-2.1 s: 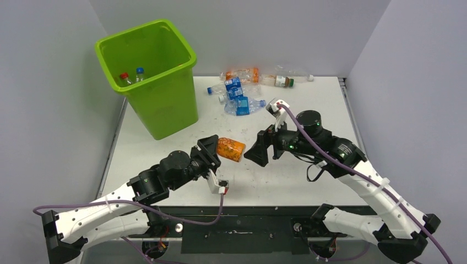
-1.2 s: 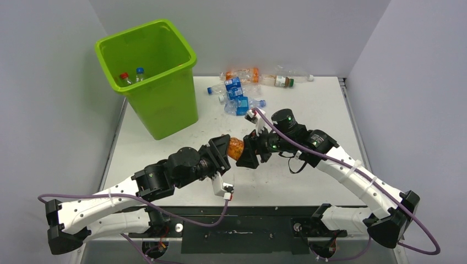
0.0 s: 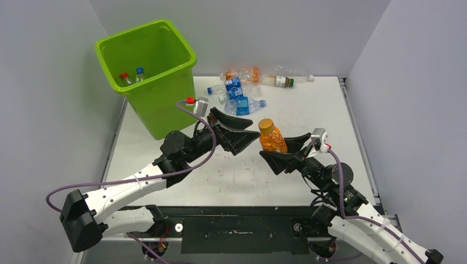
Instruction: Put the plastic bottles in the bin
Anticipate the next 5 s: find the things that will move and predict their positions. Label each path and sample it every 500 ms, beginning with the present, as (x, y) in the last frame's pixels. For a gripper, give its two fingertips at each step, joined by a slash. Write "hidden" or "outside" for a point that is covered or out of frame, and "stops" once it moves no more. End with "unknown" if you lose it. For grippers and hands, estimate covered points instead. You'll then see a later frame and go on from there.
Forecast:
small orange juice bottle: (271, 138) (269, 137) (269, 137) (263, 132) (229, 102) (193, 69) (170, 56) (158, 66) (153, 71) stops
robot's left gripper: (252, 121)/(259, 132) (260, 118)/(265, 129) (265, 120)/(269, 126) (269, 124)/(272, 129) (204, 72)/(214, 76) (129, 18)/(141, 14) (144, 21)/(170, 14) (187, 52)/(217, 63) (200, 134)/(219, 147) stops
robot's right gripper: (261, 149)/(270, 138) (258, 149)/(267, 138) (258, 149)/(267, 139) (258, 150)/(267, 140) (264, 148)/(278, 135) (278, 141)/(296, 138) (278, 141)/(297, 139) (274, 138)/(294, 139) (273, 111)/(288, 122) (254, 99)/(264, 112) (258, 75)/(269, 87)

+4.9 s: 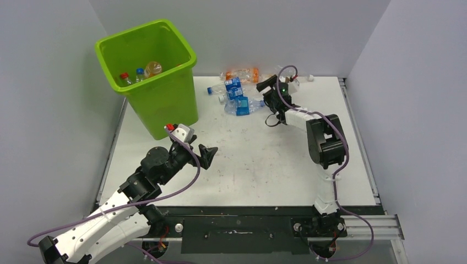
blue-label bottle with white cap: (239, 93) (238, 93) (233, 93) (236, 90) (239, 88) (244, 96) (246, 110) (244, 121) (236, 124) (226, 120) (231, 133)
crushed light blue water bottle: (244, 106) (243, 107) (238, 108) (238, 111) stops
robot's left gripper: (197, 136)/(217, 147) (198, 136)/(218, 148) (198, 136)/(219, 148) (199, 136)/(219, 148) (193, 135)/(214, 145) (201, 131)/(218, 138) (224, 129)/(239, 142) (225, 114)/(246, 129) (233, 116)/(242, 123) (218, 108)/(226, 118) (236, 153)/(237, 161)
robot's right gripper: (259, 85)/(269, 98) (252, 85)/(263, 97) (245, 83)/(255, 95) (248, 89)/(253, 96) (260, 81)/(264, 90) (272, 96)/(274, 103) (272, 110)/(271, 116) (268, 113)/(264, 118) (266, 114)/(261, 121) (269, 116)/(283, 108) (255, 161)/(257, 141)

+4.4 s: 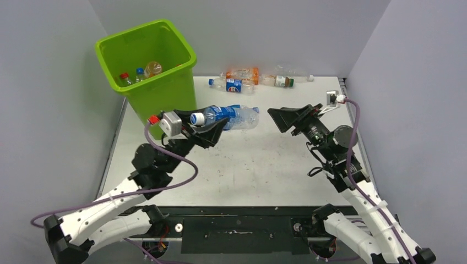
blue-label bottle with white cap: (225, 117) (230, 130) (235, 143) (242, 143) (248, 137) (246, 137) (246, 137) (225, 122) (188, 93) (155, 52) (150, 43)
robot's left gripper: (218, 108)/(227, 116) (235, 153)/(236, 162) (239, 142)/(240, 150) (232, 128)/(237, 146) (230, 105)/(234, 117) (241, 103)/(246, 113) (249, 112)/(251, 115) (238, 105)/(242, 109) (180, 71)/(188, 75) (127, 18)/(137, 16) (118, 13)/(127, 8)
robot's right gripper: (269, 109)/(281, 108) (257, 153)/(262, 134) (240, 178)/(241, 158) (235, 166)/(238, 156) (239, 159)/(244, 148) (237, 160)/(242, 149) (237, 160)/(242, 149) (247, 156)/(257, 136) (283, 142)/(301, 131) (281, 141)/(302, 139) (280, 143)/(301, 141)

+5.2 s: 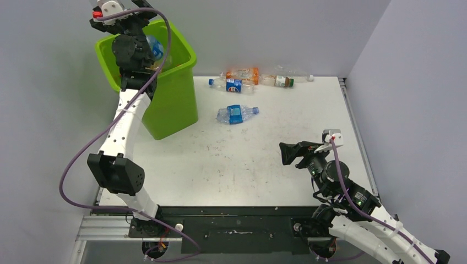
blue-label bottle with white cap: (156, 50) (153, 62) (152, 65) stops
crushed light blue water bottle: (237, 114) (237, 114) (237, 114) (237, 114) (237, 114) (237, 114) (244, 120) (251, 127) (258, 134) (262, 142) (261, 141)
robot's left gripper: (109, 4)/outside (169, 18)/(203, 20) (216, 121)/(237, 136) (198, 137)/(219, 150) (191, 135)/(213, 145) stops
robot's right gripper: (280, 143)/(301, 141) (281, 139)/(302, 139) (266, 123)/(285, 129) (260, 116)/(275, 126) (257, 112)/(268, 125) (245, 105)/(257, 118) (241, 99)/(254, 110) (245, 108)/(256, 111) (254, 123)/(272, 125) (258, 133)/(275, 139) (263, 138)/(268, 139)

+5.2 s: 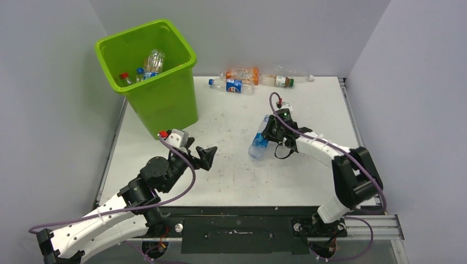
blue-label bottle with white cap: (153, 66) (153, 66) (153, 66) (153, 66) (153, 66) (153, 66) (153, 66) (153, 66) (153, 66) hidden (131, 70)
crushed light blue water bottle: (261, 138) (255, 149) (252, 154) (250, 155) (248, 156) (241, 148) (192, 100) (169, 65) (158, 38) hidden (166, 71)
robot's left gripper: (195, 138)/(216, 146) (215, 127)/(232, 139) (234, 121)/(245, 129) (244, 125)/(250, 130) (249, 129)/(251, 131) (239, 122)/(242, 124) (188, 79)/(196, 82) (122, 19)/(132, 16) (137, 17)/(145, 14) (127, 9)/(154, 1) (164, 39)/(195, 52)
robot's right gripper: (263, 134)/(266, 135) (248, 140)/(250, 138) (251, 147)/(253, 144) (248, 149)/(250, 146) (245, 151)/(251, 144) (239, 160)/(253, 145) (247, 157)/(261, 142) (262, 153)/(278, 149) (280, 147)/(299, 147) (283, 148)/(302, 147) (273, 131)/(295, 133)

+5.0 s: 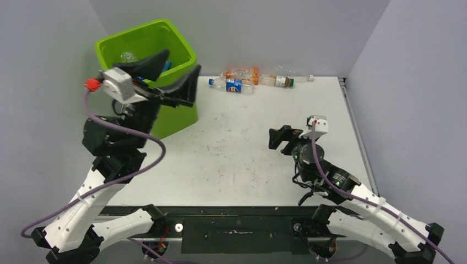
clear bottle with orange label: (241, 75) (241, 75) (241, 75) (241, 75) (241, 75) (238, 75) (232, 74) stops
brown-label bottle with green cap: (277, 81) (277, 81) (277, 81) (277, 81) (277, 81) (273, 82) (268, 83) (266, 82) (267, 81) (266, 83) (266, 85)
robot's left gripper: (173, 49)/(203, 63) (211, 132)/(230, 146) (207, 134)/(227, 146) (210, 137)/(230, 149) (211, 137)/(230, 150) (211, 138)/(230, 151) (212, 139)/(231, 153) (213, 141)/(232, 155) stops
robot's right gripper: (271, 129)/(293, 132) (294, 99)/(307, 114) (299, 80)/(304, 97) (288, 78)/(295, 93) (282, 81)/(294, 89) (280, 77)/(292, 83) (265, 88)/(278, 92) (265, 74)/(281, 76) (263, 75)/(279, 76) (261, 78)/(277, 79) (262, 87)/(271, 87)

